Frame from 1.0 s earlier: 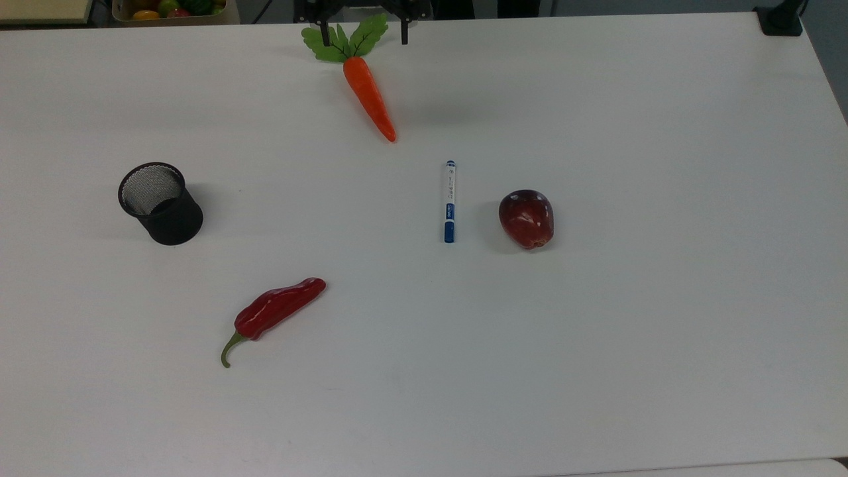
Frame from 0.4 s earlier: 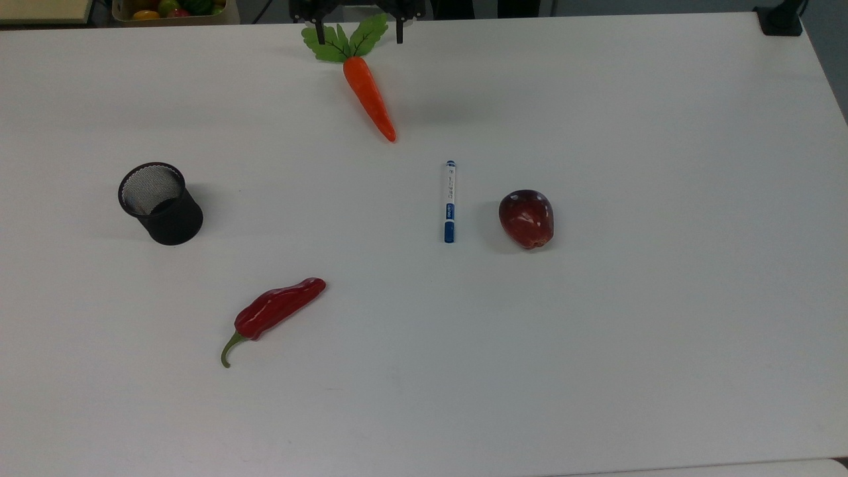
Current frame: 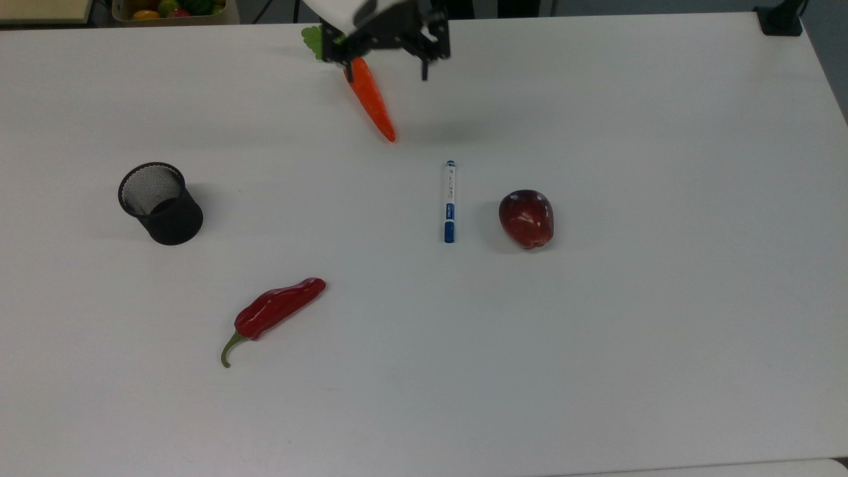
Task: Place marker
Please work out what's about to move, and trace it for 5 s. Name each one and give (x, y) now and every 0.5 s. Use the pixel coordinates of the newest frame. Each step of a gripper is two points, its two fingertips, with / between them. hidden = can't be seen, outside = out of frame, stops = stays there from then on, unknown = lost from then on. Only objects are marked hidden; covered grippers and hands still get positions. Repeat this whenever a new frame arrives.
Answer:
white marker with blue cap: (450, 201) (450, 201) (450, 201) (450, 201) (453, 201) (453, 200) (396, 182) (240, 176) (124, 170) (111, 177) (118, 198)
gripper: (354, 78)/(421, 77) (397, 144)/(457, 141) (412, 191)/(467, 187) (430, 214)/(460, 213) (445, 218)/(459, 218) (448, 219)/(458, 218) (403, 196)/(415, 197) (233, 184)/(245, 187) (96, 175)/(107, 179) (89, 183)/(100, 188) (100, 211)/(110, 215)

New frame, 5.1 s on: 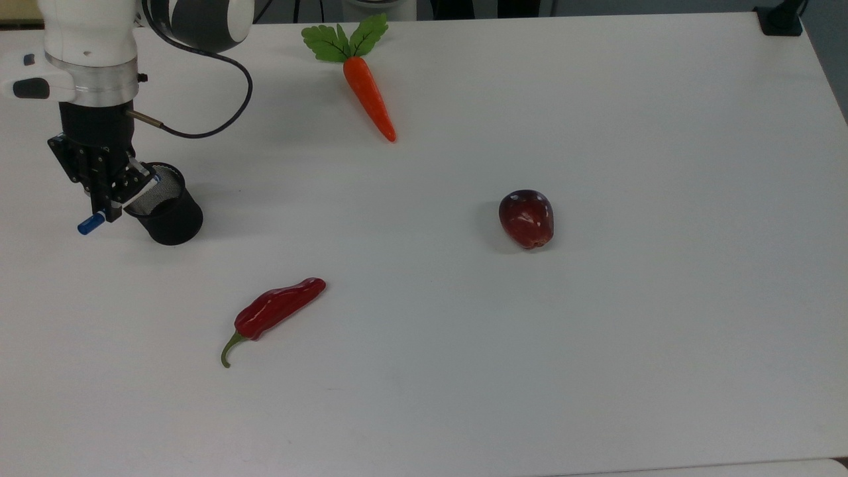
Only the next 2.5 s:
white marker with blue cap: (119, 204) (139, 207) (154, 205) stops
gripper: (102, 213)/(112, 217) (107, 213)/(120, 219) (94, 200)/(149, 223) (189, 183)/(258, 198) (266, 81)/(339, 91) unknown

